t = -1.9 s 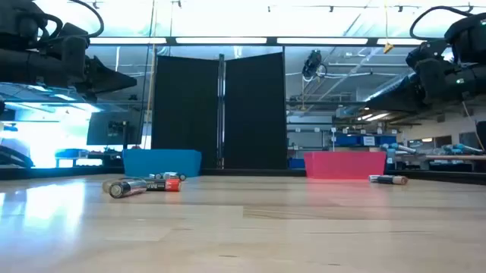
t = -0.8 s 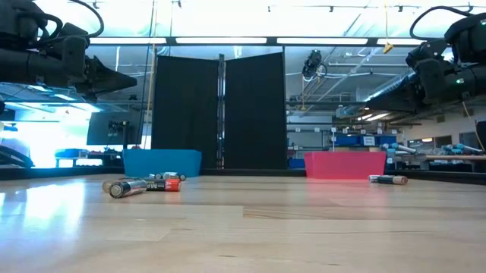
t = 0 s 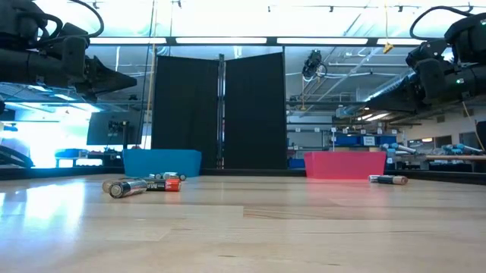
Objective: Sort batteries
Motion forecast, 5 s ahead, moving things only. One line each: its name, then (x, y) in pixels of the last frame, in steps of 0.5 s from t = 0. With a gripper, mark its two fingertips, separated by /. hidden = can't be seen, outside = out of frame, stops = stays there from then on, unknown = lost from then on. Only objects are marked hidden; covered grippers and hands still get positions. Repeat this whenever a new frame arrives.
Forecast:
robot's left gripper: (136, 83)/(136, 83) (136, 80)/(136, 80) (141, 65)/(141, 65) (160, 62)/(160, 62) (158, 136)/(157, 135) (190, 128)/(190, 128) (173, 148)/(173, 148) (186, 157)/(180, 157) (185, 168)/(176, 169) (186, 167)/(176, 168) (182, 178)/(173, 179)

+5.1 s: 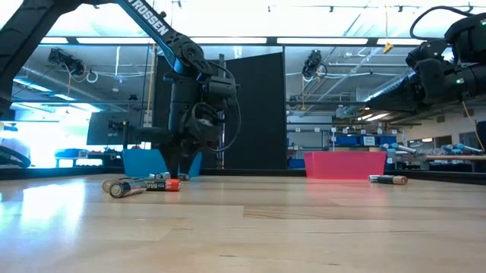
red and silver battery: (181, 177) (214, 156) (275, 105) (302, 80) (317, 81) (324, 74) (331, 67) (331, 57) (323, 54) (327, 101) (333, 142)
robot's left gripper: (182, 178)/(173, 179) (197, 168)/(195, 168) (292, 94)/(293, 92) (298, 85)/(299, 82) (327, 73)/(327, 70) (334, 68)/(334, 65) (336, 62)/(336, 59) (336, 64)/(336, 59) (316, 55)/(316, 50) (256, 56)/(257, 52) (232, 59)/(232, 54)
robot's right gripper: (366, 106)/(366, 107) (366, 106)/(366, 107) (366, 106)/(366, 106) (364, 67)/(364, 68) (355, 58)/(353, 63) (340, 48)/(338, 62) (327, 44)/(326, 57) (323, 51)/(322, 56) (313, 35)/(314, 39) (318, 109)/(321, 110) (328, 157)/(331, 157)

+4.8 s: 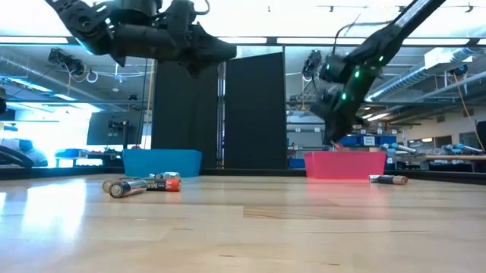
silver battery: (379, 178) (379, 178) (379, 178) (379, 178) (379, 178) (379, 178) (380, 178) (379, 178) (368, 171) (290, 86) (280, 43)
red-tipped battery: (393, 179) (393, 179) (393, 179) (393, 179) (393, 179) (393, 179) (395, 179) (401, 179) (415, 180) (420, 180) (410, 180)
robot's left gripper: (235, 53)/(235, 49) (232, 61)/(232, 57) (232, 61)/(232, 57) (231, 67)/(231, 63) (231, 67)/(231, 64) (229, 73)/(229, 70) (227, 80)/(227, 78) (227, 80)/(227, 77) (230, 81)/(230, 79) (251, 74)/(250, 72) (268, 50)/(267, 37)
robot's right gripper: (324, 145)/(327, 145) (334, 167)/(337, 167) (332, 163)/(341, 163) (336, 120)/(336, 121) (350, 117)/(350, 118) (356, 131)/(356, 131) (369, 167)/(367, 166) (373, 183)/(371, 181) (355, 170)/(354, 170) (283, 73)/(283, 76) (276, 25)/(275, 29)

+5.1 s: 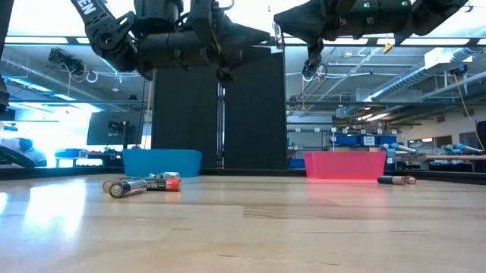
silver battery: (278, 34) (278, 28) (278, 24) (259, 30) (214, 64) hidden hidden hidden hidden hidden hidden
red-tipped battery: (408, 180) (410, 180) (419, 180) stops
robot's left gripper: (270, 47)/(269, 33) (281, 27)/(278, 11) (291, 18)/(290, 12) (279, 31)/(278, 26) (212, 75)/(213, 72) (177, 130)/(178, 130) (171, 157)/(173, 156) (186, 156)/(189, 155) (181, 173)/(184, 173) (180, 174)/(186, 173) (187, 153)/(193, 152)
robot's right gripper: (275, 20)/(274, 25) (276, 11)/(275, 15) (276, 7)/(275, 11) (281, 2)/(280, 17) (295, 42)/(295, 44) (288, 71)/(288, 71) (287, 77)/(287, 77) (286, 74)/(286, 74) (285, 73)/(285, 73) (285, 72)/(285, 73) (283, 66)/(283, 67)

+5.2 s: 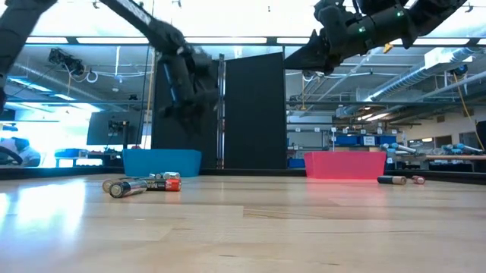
silver and black battery: (128, 188) (128, 188) (128, 188) (128, 188) (128, 188) (146, 189) (169, 191) (199, 192) (237, 194) (284, 196) (344, 199)
copper and black battery: (120, 185) (120, 185) (120, 185) (120, 185) (120, 185) (121, 185) (121, 185) (119, 185) (109, 180) (97, 36) hidden
copper and black battery: (134, 184) (134, 184) (134, 184) (134, 184) (134, 184) (140, 185) (147, 185) stops
red and black MAX battery: (158, 185) (158, 185) (158, 185) (158, 185) (158, 185) (165, 185) (174, 185) stops
robot's left gripper: (193, 134)/(199, 132) (222, 96)/(226, 93) (189, 101)/(192, 96) (123, 135)/(131, 131) (109, 173)/(124, 165) (107, 190)/(123, 184) (121, 190)/(137, 183) (112, 197)/(126, 194) (115, 179)/(117, 180) (97, 44)/(97, 40) outside
robot's right gripper: (283, 65)/(283, 66) (290, 71)/(290, 72) (310, 97)/(310, 97) (312, 97)/(312, 98) (312, 97)/(311, 98) (312, 97)/(312, 98) (312, 97)/(311, 97) (311, 97)/(311, 97) (311, 97)/(311, 97) (310, 95)/(310, 95) (309, 90)/(309, 90)

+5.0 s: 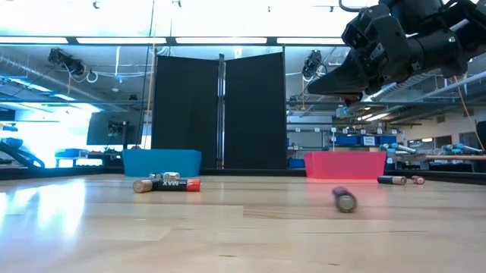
silver and black battery: (344, 199) (408, 198) (472, 197) hidden hidden hidden hidden hidden hidden hidden hidden
robot's left gripper: outside outside outside outside (188, 68)/(188, 67) (256, 78)/(256, 78) (259, 72)/(259, 72) (259, 72)/(259, 72) (260, 72)/(260, 72) (261, 76)/(261, 75) (261, 76)/(261, 76)
robot's right gripper: (309, 90)/(309, 90) (305, 110)/(305, 111) (300, 100)/(299, 101) (297, 94)/(297, 95) (296, 90)/(295, 90) (295, 94)/(295, 95) stops

